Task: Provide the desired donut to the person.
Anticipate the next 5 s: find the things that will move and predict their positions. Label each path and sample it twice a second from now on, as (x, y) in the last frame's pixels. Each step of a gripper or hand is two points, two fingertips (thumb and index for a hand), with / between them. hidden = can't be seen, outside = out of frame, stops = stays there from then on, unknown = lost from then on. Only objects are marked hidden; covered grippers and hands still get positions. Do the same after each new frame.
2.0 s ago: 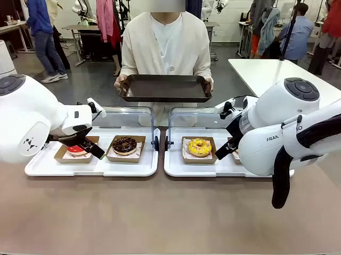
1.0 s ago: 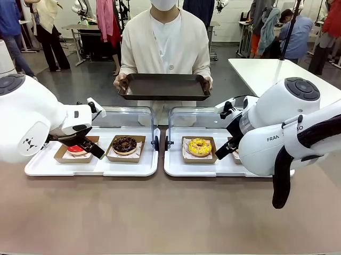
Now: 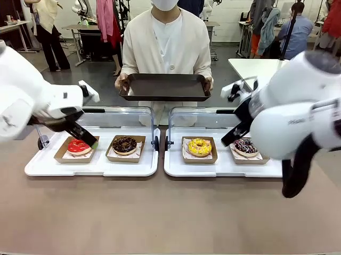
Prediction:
black serving tray: (165, 88) (166, 88) (168, 88) (171, 89) (170, 88) (167, 88) (167, 88) (167, 86) (166, 84) (165, 81) (161, 80)
hand on the left: (126, 78)/(121, 87) (127, 78)/(122, 87) (129, 78)/(124, 87) (133, 78)/(128, 87) (131, 77)/(126, 87) (129, 77)/(124, 87) (128, 77)/(124, 87) (128, 77)/(123, 86) (127, 76)/(122, 84) (126, 74)/(120, 82) (123, 74)/(117, 82)
hand on the right: (206, 79)/(210, 89) (207, 79)/(211, 89) (209, 79)/(213, 89) (212, 80)/(216, 90) (210, 81)/(215, 90) (207, 80)/(212, 89) (207, 79)/(211, 88) (215, 78)/(220, 86) (229, 76)/(235, 83) (244, 74)/(251, 79) (251, 79)/(257, 88)
robot's left gripper: (96, 148)/(79, 136) (67, 122)/(46, 107) (67, 122)/(47, 108) (62, 113)/(51, 103) (6, 85)/(23, 80) outside outside outside stops
robot's right gripper: (242, 134)/(223, 146) (283, 106)/(259, 121) (283, 106)/(260, 121) (288, 98)/(273, 107) (338, 76)/outside outside outside stops

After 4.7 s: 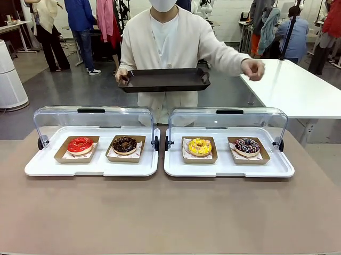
black serving tray: (164, 80) (158, 80) (155, 81) (156, 83) (157, 85) stops
hand on the left: (126, 74)/(120, 81) (120, 74)/(115, 82) (117, 74)/(112, 83) (118, 76)/(112, 84) (119, 77)/(113, 85) (121, 77)/(115, 85) stops
hand on the right: (249, 73)/(257, 78) (251, 83)/(258, 95) (252, 89)/(258, 106) (251, 88)/(255, 105) (249, 88)/(253, 105) (248, 85)/(252, 104) stops
robot's right gripper: outside outside outside outside outside (328, 103)/outside (293, 123)/(309, 142) (294, 122)/(310, 142) (290, 123)/(305, 143) (253, 142)/(261, 159) (249, 144)/(255, 161)

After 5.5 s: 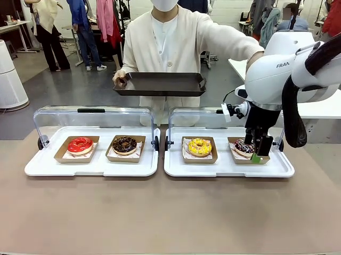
hand on the right: (247, 84)/(251, 104) (246, 85)/(250, 104) (245, 87)/(250, 105) (246, 88)/(250, 106) (246, 87)/(250, 106) (246, 86)/(250, 105) (246, 86)/(250, 105) (245, 86)/(250, 105) (241, 85)/(246, 102) (222, 84)/(227, 91) (206, 81)/(209, 92)
robot's right gripper: (247, 144)/(254, 162) (240, 150)/(246, 168) (240, 155)/(246, 172) (239, 154)/(245, 171) (238, 156)/(245, 173) (239, 152)/(244, 168) (235, 154)/(241, 169) (237, 162)/(238, 165) (237, 162)/(238, 165) (237, 163)/(237, 163) (241, 158)/(241, 158)

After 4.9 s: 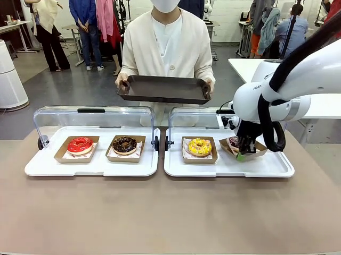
chocolate donut with white and pink sprinkles in a paper box: (244, 147) (257, 143) (269, 126) (279, 109) (280, 98) (281, 94) (281, 94) (275, 93) (244, 88) (213, 84) (195, 81)
black serving tray: (164, 90) (163, 89) (163, 88) (162, 88) (162, 87) (160, 90) (160, 100) (160, 100) (161, 99) stops
hand on the left: (126, 79)/(120, 88) (125, 78)/(119, 87) (125, 78)/(119, 87) (124, 77)/(118, 86) (122, 77)/(116, 86) (118, 79)/(112, 88) (113, 88)/(108, 97) (112, 88)/(107, 98) (112, 87)/(108, 97) stops
hand on the right: (206, 82)/(209, 92) (205, 79)/(209, 90) (205, 78)/(209, 89) (205, 77)/(209, 89) (205, 76)/(210, 88) (207, 77)/(211, 89) (209, 84)/(215, 98) (209, 84)/(214, 99) (211, 84)/(216, 98) (213, 85)/(217, 97) (214, 85)/(218, 96)
robot's right gripper: (239, 159)/(239, 159) (248, 154)/(248, 154) (261, 142)/(261, 142) (268, 114)/(268, 114) (268, 104)/(268, 104) (268, 104)/(268, 104) (268, 104)/(268, 104) (268, 104)/(268, 104) (234, 67)/(234, 67) (190, 78)/(190, 79) (177, 84)/(177, 84)

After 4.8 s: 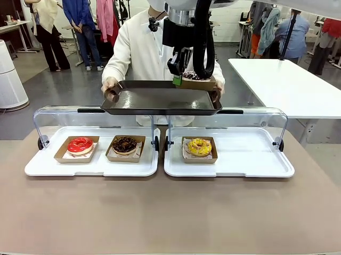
chocolate donut with white and pink sprinkles in a paper box: (195, 81) (194, 80) (190, 84) (188, 90) (188, 96) (187, 97) (187, 96) (187, 92) (187, 83) (185, 85) (184, 89)
black serving tray: (161, 98) (161, 98) (161, 98) (161, 98) (161, 98) (161, 97) (160, 97) (161, 93) (164, 85) (164, 86) (164, 90)
hand on the left: (112, 86)/(109, 96) (112, 86)/(108, 96) (111, 85)/(108, 95) (111, 85)/(108, 95) (110, 85)/(108, 95) (110, 85)/(107, 95) (109, 84)/(106, 94) (111, 81)/(108, 91) (117, 74)/(113, 84) (123, 75)/(119, 84) (126, 78)/(121, 87)
hand on the right: (214, 85)/(217, 96) (215, 85)/(218, 97) (214, 84)/(218, 96) (213, 84)/(217, 95) (212, 83)/(217, 95) (211, 83)/(216, 95) (211, 83)/(215, 94) (212, 81)/(215, 92) (210, 76)/(214, 85) (207, 78)/(210, 86) (206, 81)/(209, 90)
robot's right gripper: (178, 84)/(178, 84) (177, 84)/(177, 84) (173, 86)/(173, 86) (172, 97)/(172, 97) (175, 90)/(168, 99) (175, 89)/(167, 99) (176, 87)/(166, 99) (208, 72)/(200, 86) (305, 91)/(304, 108) (293, 108)/(296, 124) (299, 105)/(302, 121)

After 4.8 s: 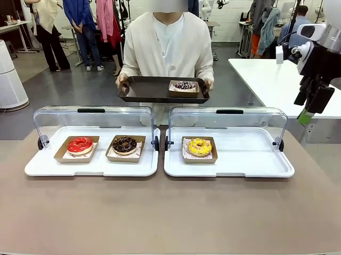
chocolate donut with white and pink sprinkles in a paper box: (184, 89) (184, 89) (185, 89) (185, 90) (185, 89) (185, 89) (185, 88) (184, 86) (183, 85) (181, 83) (179, 82)
black serving tray: (164, 90) (164, 90) (165, 91) (166, 91) (166, 90) (166, 90) (165, 90) (164, 88) (163, 87) (161, 86) (159, 84)
hand on the right: (206, 81)/(209, 90) (206, 81)/(209, 90) (206, 82)/(209, 91) (207, 82)/(209, 91) (207, 81)/(209, 91) (206, 81)/(209, 90) (206, 80)/(209, 89) (210, 78)/(212, 86) (207, 67)/(210, 66) (202, 77)/(203, 86) (199, 88)/(199, 105)
robot's right gripper: (299, 105)/(302, 122) (299, 105)/(302, 122) (299, 105)/(302, 122) (285, 103)/(299, 120) (302, 93)/(325, 120) (308, 120)/(329, 136) (303, 120)/(319, 133) stops

